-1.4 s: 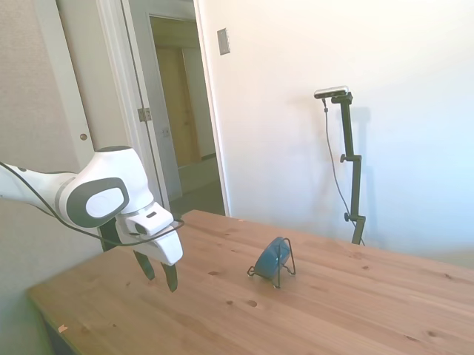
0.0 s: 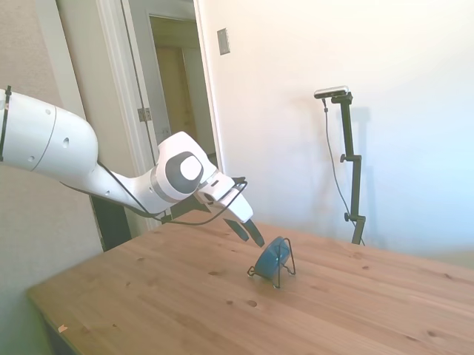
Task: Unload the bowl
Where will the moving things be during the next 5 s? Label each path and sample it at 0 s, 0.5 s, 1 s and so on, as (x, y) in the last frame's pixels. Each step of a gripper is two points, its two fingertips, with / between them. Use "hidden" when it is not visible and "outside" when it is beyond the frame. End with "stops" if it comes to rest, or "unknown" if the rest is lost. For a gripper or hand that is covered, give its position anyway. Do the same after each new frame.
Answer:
blue bowl: (272, 258) (272, 258) (272, 258) (272, 258) (272, 258) (271, 257) (270, 257) (260, 245) (228, 235) (218, 243) (209, 254)
gripper: (261, 243)/(247, 238) (273, 248)/(261, 245) (279, 250)/(268, 249) (278, 250)/(268, 250) (276, 251)/(268, 251) (274, 252)/(270, 252) (273, 254)/(273, 254) (267, 244)/(267, 244) (241, 234)/(241, 234) (221, 248)/(221, 248) (218, 260)/(218, 260)

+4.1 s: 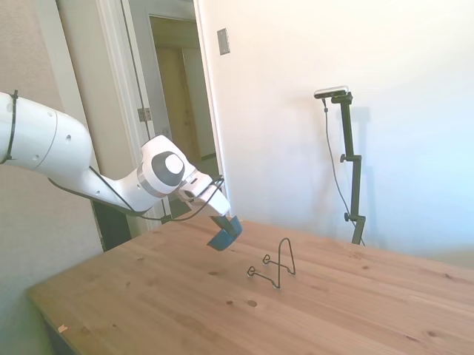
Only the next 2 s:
blue bowl: (225, 234) (217, 244) (208, 255) (206, 260) (206, 261)
gripper: (237, 234)/(237, 234) (221, 250)/(221, 250) (219, 261)/(219, 261) (220, 264)/(220, 264) (220, 267)/(217, 265)

